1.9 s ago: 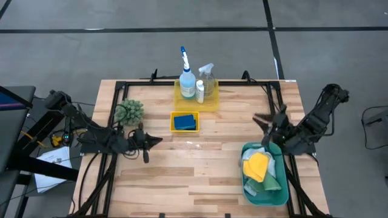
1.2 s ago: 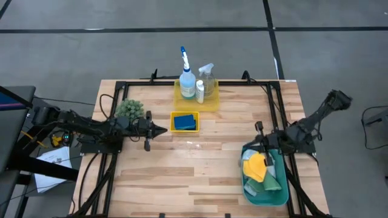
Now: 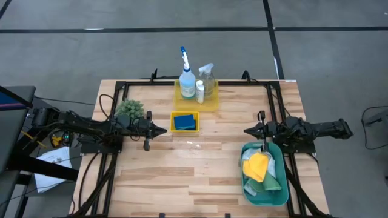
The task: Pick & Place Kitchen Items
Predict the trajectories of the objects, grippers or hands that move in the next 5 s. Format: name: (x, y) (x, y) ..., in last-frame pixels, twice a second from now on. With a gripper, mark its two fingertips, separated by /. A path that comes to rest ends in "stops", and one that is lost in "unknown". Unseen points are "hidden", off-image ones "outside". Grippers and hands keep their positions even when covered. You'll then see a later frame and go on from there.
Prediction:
robot's left gripper: (167, 131)/(167, 131) (167, 124)/(167, 124) (163, 126)/(163, 126) (158, 132)/(158, 132) (154, 130)/(154, 130) stops

